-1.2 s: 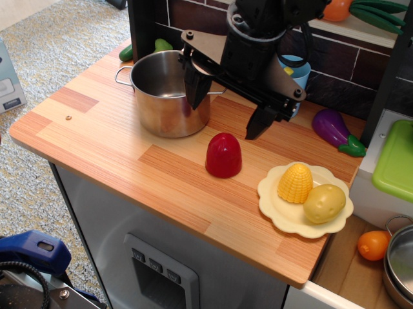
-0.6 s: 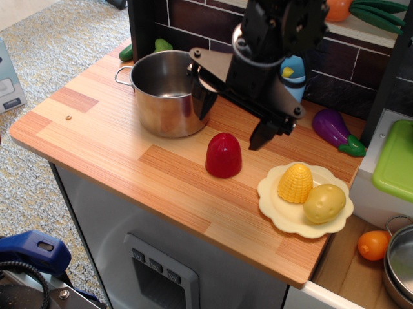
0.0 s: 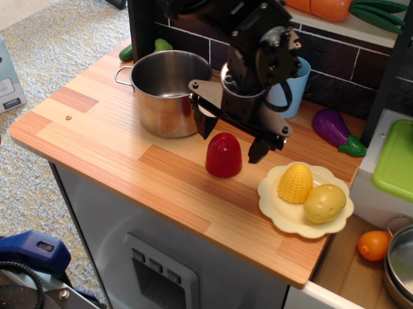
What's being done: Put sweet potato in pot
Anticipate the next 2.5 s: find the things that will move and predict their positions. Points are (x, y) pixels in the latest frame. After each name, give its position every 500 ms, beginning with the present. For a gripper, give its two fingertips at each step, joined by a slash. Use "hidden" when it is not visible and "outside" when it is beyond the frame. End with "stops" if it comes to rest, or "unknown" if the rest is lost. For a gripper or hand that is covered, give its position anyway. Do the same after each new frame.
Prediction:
red toy sweet potato: (224, 156) (229, 157) (224, 159) (207, 122) (183, 79) (180, 85)
black robot gripper: (205, 139)/(250, 163) (207, 158)/(249, 178) (200, 162)/(240, 181) (182, 123)/(222, 146) (162, 75)/(195, 103) (156, 59)/(186, 91)

